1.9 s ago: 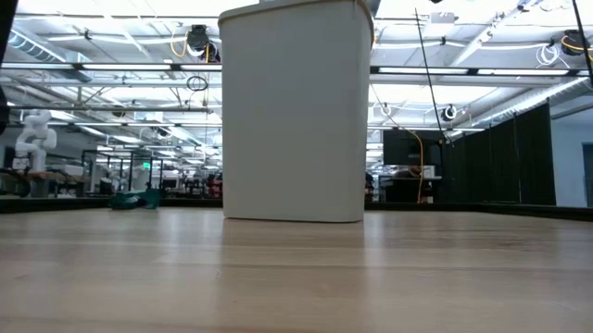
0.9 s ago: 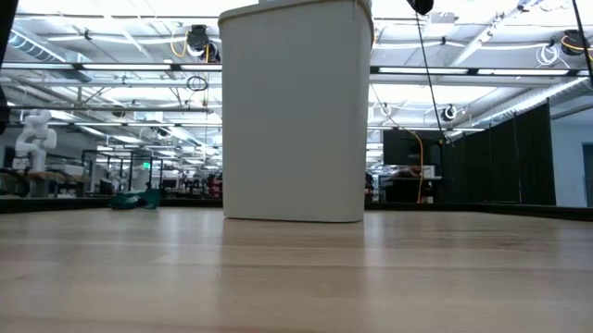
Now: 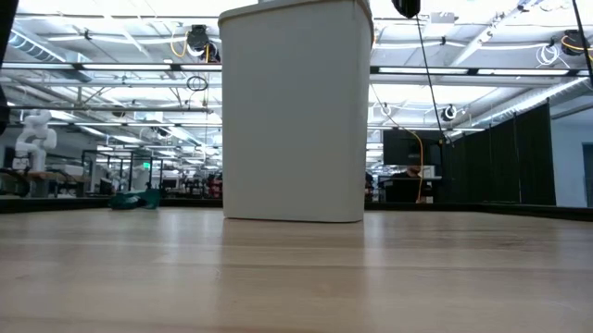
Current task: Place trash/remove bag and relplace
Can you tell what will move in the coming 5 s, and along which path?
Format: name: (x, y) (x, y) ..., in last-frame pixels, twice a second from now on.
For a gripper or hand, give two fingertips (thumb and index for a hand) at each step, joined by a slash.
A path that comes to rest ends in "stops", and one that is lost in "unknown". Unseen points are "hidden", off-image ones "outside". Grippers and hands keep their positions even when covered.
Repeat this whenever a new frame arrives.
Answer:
white trash bin: (296, 110) (296, 110) (296, 110) (296, 110) (296, 110) (296, 110) (296, 110) (296, 110) (296, 110) (315, 109) (331, 109)
light blue bin liner: (315, 2) (316, 2) (317, 2) (316, 2) (315, 2) (314, 2) (313, 2) (310, 3) (306, 2) (329, 2) (357, 4)
robot's left gripper: outside outside outside outside outside outside outside (284, 11)/(284, 11) (290, 46)/(290, 46) (297, 59)/(297, 59) (291, 18)/(291, 18)

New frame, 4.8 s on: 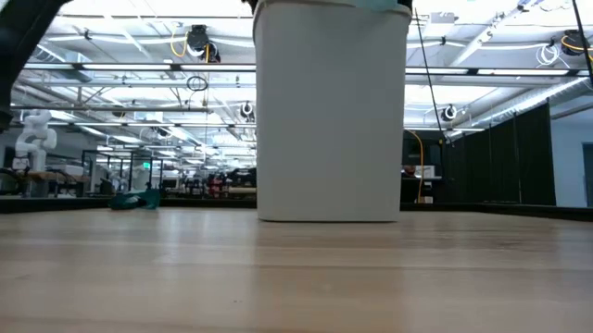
light blue bin liner: (357, 4) (357, 4) (357, 3) (357, 3) (355, 2) (353, 2) (342, 4) (324, 7) (311, 10) (316, 16) (320, 20)
robot's left gripper: (299, 32)/(299, 32) outside outside outside outside outside outside outside (247, 11)/(247, 11) (252, 27)/(252, 27) (253, 32)/(253, 32)
robot's right gripper: outside outside outside outside (357, 0)/(357, 0) (376, 2)/(376, 2) (386, 16)/(386, 16) (390, 27)/(390, 27) (383, 46)/(383, 46) (384, 55)/(384, 55) (389, 59)/(389, 59)

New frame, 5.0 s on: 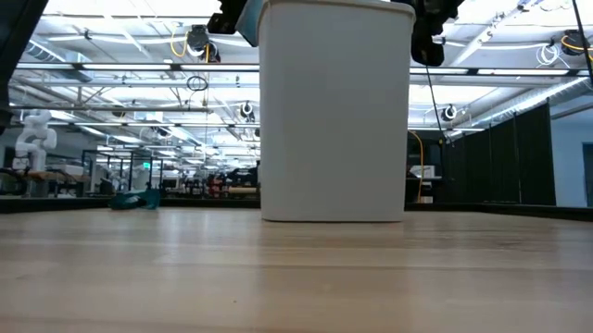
white trash bin: (335, 109) (336, 109) (340, 109) (341, 109) (341, 109) (341, 109) (341, 109) (341, 109) (347, 109) stops
light blue bin liner: (320, 20) (321, 20) (324, 19) (324, 19) (324, 19) (324, 19) (324, 19) (321, 24) (328, 25) (332, 23) (333, 25)
hand on the left: outside outside outside outside outside outside (487, 186)/(487, 192) (479, 196)/(476, 201) (461, 195)/(458, 200) (437, 189)/(433, 194) outside
hand on the right: outside outside outside outside outside outside (524, 197)/(528, 202) (545, 200)/(549, 205) (540, 201)/(544, 206) (495, 193)/(497, 200) outside
robot's left gripper: (253, 32)/(253, 32) (253, 33)/(253, 33) (258, 25)/(258, 25) (258, 25)/(258, 25) (255, 25)/(255, 25) (252, 25)/(252, 25) (253, 20)/(253, 20) (246, 35)/(246, 35) (262, 37)/(262, 37) (256, 23)/(256, 23) (264, 38)/(264, 38)
robot's right gripper: (389, 59)/(389, 59) (395, 70)/(396, 71) (394, 30)/(396, 36) (387, 10)/(388, 21) (371, 33)/(373, 43) (371, 47)/(371, 47) (378, 61)/(378, 61) (374, 70)/(374, 70) (376, 40)/(378, 46) (376, 46)/(377, 49) (380, 64)/(380, 65)

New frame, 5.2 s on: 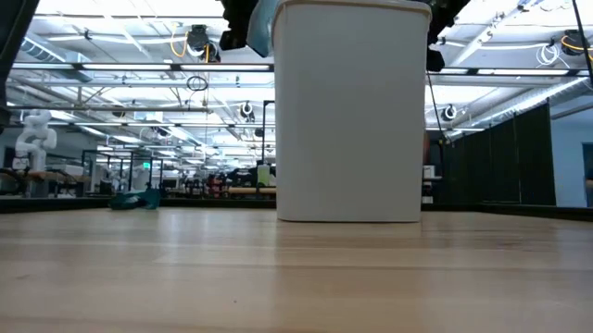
robot's left gripper: (264, 42)/(264, 42) (262, 41)/(262, 41) (262, 41)/(262, 41) (263, 41)/(263, 41) (263, 41)/(263, 41) (264, 39)/(264, 39) (262, 20)/(265, 12) (277, 4)/outside (276, 25)/(279, 20) (279, 41)/(282, 37) (282, 44)/(284, 39)
robot's right gripper: (384, 68)/(384, 68) (392, 63)/(393, 66) (393, 18)/(395, 31) outside/(389, 7) (385, 17)/(378, 26) (387, 18)/(387, 18) (387, 17)/(387, 17) (385, 15)/(385, 15) (385, 15)/(385, 15) (383, 14)/(383, 14) (397, 17)/(397, 17)

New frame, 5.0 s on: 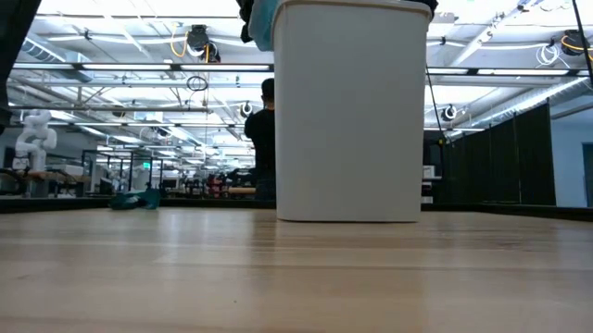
hand on the left: outside outside outside outside outside outside outside outside (246, 110)/(242, 113) (240, 109)/(237, 112) (229, 109)/(226, 113)
robot's left gripper: (282, 44)/(284, 39) (283, 43)/(285, 39) (284, 43)/(286, 39) (284, 43)/(287, 38) (281, 37)/(284, 32) (284, 1)/outside outside outside (314, 17)/(313, 10) stops
robot's right gripper: (397, 17)/(397, 17) outside outside (421, 16)/(421, 16) (408, 25)/(408, 25) (404, 24)/(404, 24) (400, 25)/(400, 25) (399, 27)/(399, 27) (397, 27)/(397, 27) outside (381, 34)/(383, 38)

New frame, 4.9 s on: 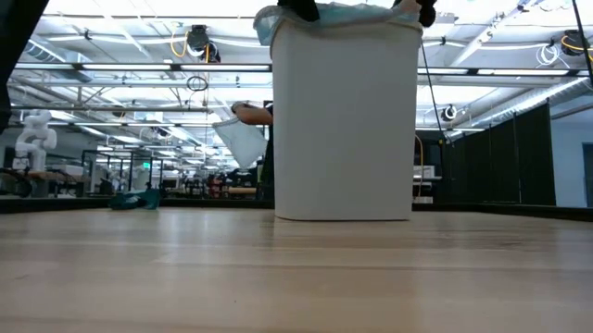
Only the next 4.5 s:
white trash bin: (345, 114) (345, 114) (344, 114) (337, 112) (330, 111) (330, 111) (330, 111) (330, 111) (325, 109) (323, 109)
light blue bin liner: (335, 26) (335, 26) (333, 26) (328, 25) (322, 23) (322, 23) (322, 22) (323, 21) (327, 24) (329, 25)
translucent blue plastic bag: (241, 141) (222, 139) (180, 140) (145, 147) (109, 154) (63, 161) (28, 167) (11, 172) (26, 192) (40, 194)
hand on the left: (234, 108)/(232, 112) (206, 113)/(201, 116) (147, 121)/(145, 126) (112, 123)/(108, 128) (76, 126)/(71, 130) (32, 137)/(27, 141) (21, 135)/(17, 138) (11, 134)/(6, 138) (11, 100)/(7, 96) (16, 100)/(13, 96)
hand on the right: (242, 105)/(238, 105) (216, 107)/(211, 109) (155, 127)/(151, 130) (120, 127)/(116, 130) (86, 128)/(82, 130) (43, 134)/(38, 137) (30, 138)/(25, 141) (18, 140)/(12, 142) (47, 181)/(47, 188) (64, 181)/(66, 188)
robot's left gripper: (318, 17)/(318, 10) (318, 16)/(318, 9) (317, 16)/(316, 9) (290, 24)/(288, 16) (291, 23)/(288, 16) (291, 23)/(288, 15) (291, 22)/(288, 13) (292, 21)/(289, 13) (296, 20)/(294, 12) (297, 21)/(295, 13)
robot's right gripper: (383, 24)/(384, 29) (375, 55)/(377, 60) (366, 63)/(368, 69) (375, 44)/(376, 50) (375, 48)/(376, 51) (375, 44)/(376, 52) (370, 53)/(370, 55) (368, 65)/(368, 65) (371, 71)/(371, 71) (376, 69)/(376, 70)

